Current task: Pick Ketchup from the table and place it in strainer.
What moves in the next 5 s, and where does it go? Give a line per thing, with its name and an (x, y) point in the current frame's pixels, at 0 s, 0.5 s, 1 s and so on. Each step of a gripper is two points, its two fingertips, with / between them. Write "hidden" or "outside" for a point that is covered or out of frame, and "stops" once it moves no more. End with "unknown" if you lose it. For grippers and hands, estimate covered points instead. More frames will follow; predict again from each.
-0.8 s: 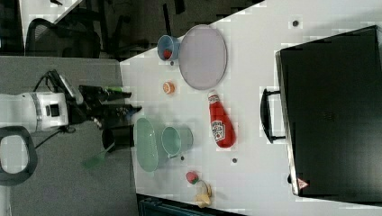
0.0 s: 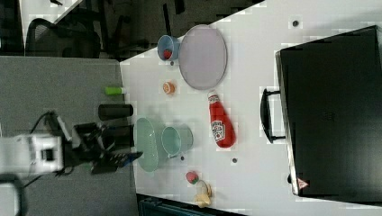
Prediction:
red ketchup bottle: (221, 122) (221, 122) (221, 122) (220, 122) (212, 121) (203, 121) (191, 119) (155, 121) (141, 135) (131, 145) (141, 145)
black robot gripper: (142, 153)/(119, 146) (171, 140)/(155, 135) (200, 127)/(192, 124) (216, 116)/(208, 116) (213, 119)/(205, 118) (210, 123)/(202, 121) (203, 125)/(194, 122) (167, 127)/(159, 126) (152, 140)/(145, 139) (140, 151)/(135, 149) (142, 148)/(136, 148)

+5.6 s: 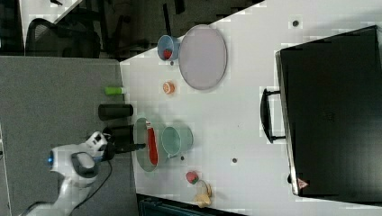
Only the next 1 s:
black robot gripper: (145, 146)/(137, 146) (144, 136)/(131, 129) (143, 126)/(125, 112)

